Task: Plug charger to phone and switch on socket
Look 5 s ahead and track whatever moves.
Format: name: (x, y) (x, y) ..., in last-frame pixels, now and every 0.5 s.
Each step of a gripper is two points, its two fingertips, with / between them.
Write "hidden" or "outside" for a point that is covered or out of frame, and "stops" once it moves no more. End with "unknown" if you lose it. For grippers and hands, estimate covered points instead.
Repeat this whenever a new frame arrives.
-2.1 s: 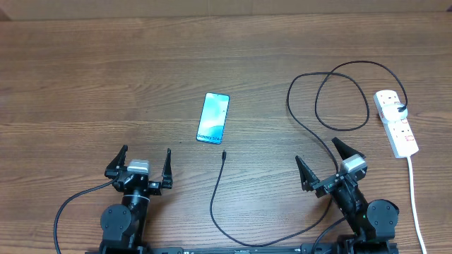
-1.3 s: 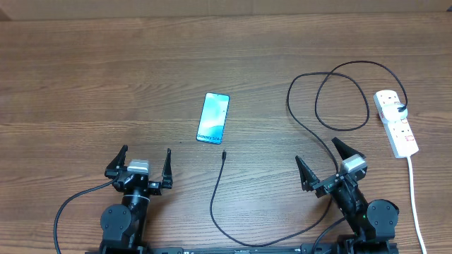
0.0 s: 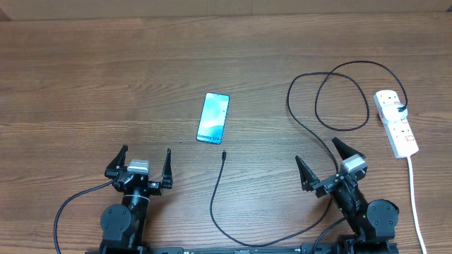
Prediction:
robot's left gripper: (127, 147)/(166, 151) (127, 147)/(166, 151) (127, 147)/(166, 151) (127, 147)/(166, 151) (127, 147)/(166, 151) (134, 142)/(173, 151) (117, 123)/(164, 137) (135, 96)/(176, 103) (173, 109)/(173, 109) (186, 121)/(211, 121) (189, 119)/(221, 122)

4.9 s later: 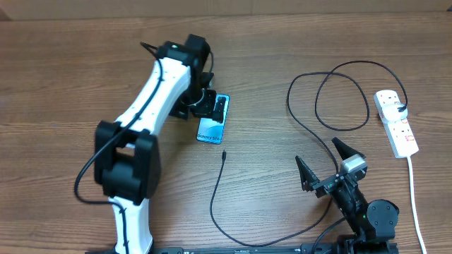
robot's left gripper: (188, 118)/(220, 121) (192, 121)/(222, 124) (196, 114)/(225, 117) (202, 112)/(231, 114) (201, 115)/(231, 116) (199, 116)/(229, 117) (199, 116)/(229, 117) (199, 117)/(229, 117) (200, 119)/(224, 119) (195, 124)/(225, 124) (197, 119)/(224, 118)

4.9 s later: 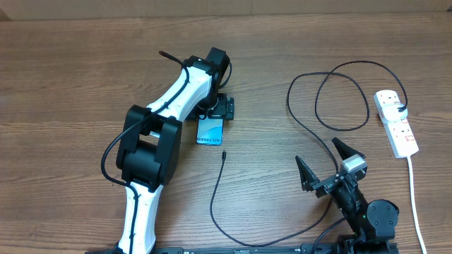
blue-screen Galaxy phone: (211, 121) (211, 120) (213, 121) (219, 123) (226, 126) (228, 127) stops
robot's left gripper: (196, 119)/(226, 119) (199, 118)/(222, 118) (201, 119)/(221, 118) (212, 125)/(231, 121) (220, 127)/(237, 122) (221, 126)/(237, 122) stops
robot's right gripper: (299, 156)/(333, 139) (299, 156)/(333, 139) (299, 156)/(333, 140) (300, 155)/(335, 137) (292, 165)/(321, 141) (298, 156)/(323, 134) (289, 97)/(311, 95) (253, 114)/(269, 116) (229, 131)/(244, 132) (226, 132)/(238, 134) (228, 133)/(236, 134)

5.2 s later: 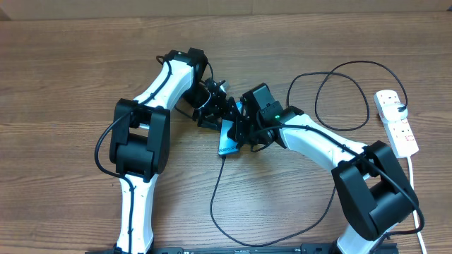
blue-screen Galaxy phone: (230, 128) (231, 131) (242, 133) (257, 136) (273, 139) (283, 139) (286, 140) stops
robot's left gripper: (224, 128)/(240, 123) (223, 129)/(243, 122) (211, 128)/(234, 117) (202, 127)/(227, 120) (201, 116)/(227, 111) stops
robot's right gripper: (231, 135)/(234, 135) (231, 137)/(231, 137) (244, 138)/(244, 138) (265, 147)/(265, 147) (274, 146)/(274, 146) (284, 150)/(284, 150) (280, 152)/(288, 152) (280, 147)/(288, 148) (280, 144)/(288, 144) (279, 142)/(290, 142) (284, 143)/(291, 143)

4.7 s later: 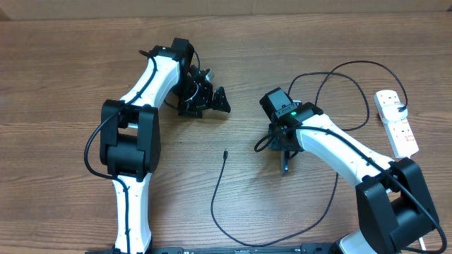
blue-screen Galaxy phone: (288, 138) (288, 138) (288, 137) (287, 118) (276, 115) (270, 114) (269, 112) (269, 115) (268, 119) (265, 115) (258, 103)
robot's left gripper: (201, 115)/(227, 110) (201, 115)/(227, 110) (201, 115)/(227, 110) (231, 100)/(236, 86) (266, 116)/(268, 105) (268, 116)/(269, 111) (266, 111)/(266, 110) (265, 113)/(265, 113) (265, 117)/(266, 114) (264, 120)/(268, 112) (267, 82)/(269, 78)
robot's right gripper: (281, 141)/(292, 142) (286, 143)/(288, 143) (284, 141)/(284, 141) (289, 115)/(289, 115) (276, 108)/(276, 108) (272, 111)/(272, 111) (272, 109)/(273, 109) (272, 113)/(274, 115) (272, 118)/(272, 118) (269, 122)/(269, 122) (259, 99)/(259, 99)

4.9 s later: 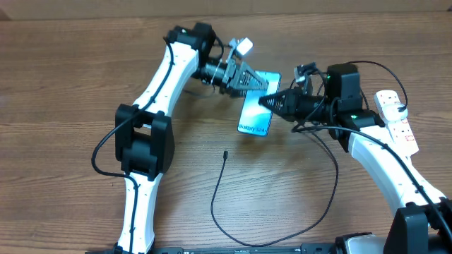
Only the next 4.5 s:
blue-screen Galaxy phone: (258, 103) (256, 101) (258, 101) (260, 101) (260, 99) (263, 90) (264, 88) (265, 86) (262, 90) (259, 101)
robot's left gripper: (264, 89)/(267, 85) (273, 81)/(275, 76) (275, 82)/(275, 82) (278, 84)/(278, 84) (276, 83)/(277, 82) (278, 83)/(280, 80) (278, 84)/(279, 82) (278, 83)/(279, 83) (278, 82)/(278, 82) (267, 103)/(267, 103)
robot's right gripper: (261, 102)/(261, 102) (257, 98)/(257, 98) (261, 98)/(261, 99) (260, 105)/(262, 111) (251, 116)/(251, 116) (254, 103)/(255, 104) (255, 101)/(255, 102) (257, 99)/(257, 100) (258, 95)/(260, 103) (277, 92)/(280, 107)

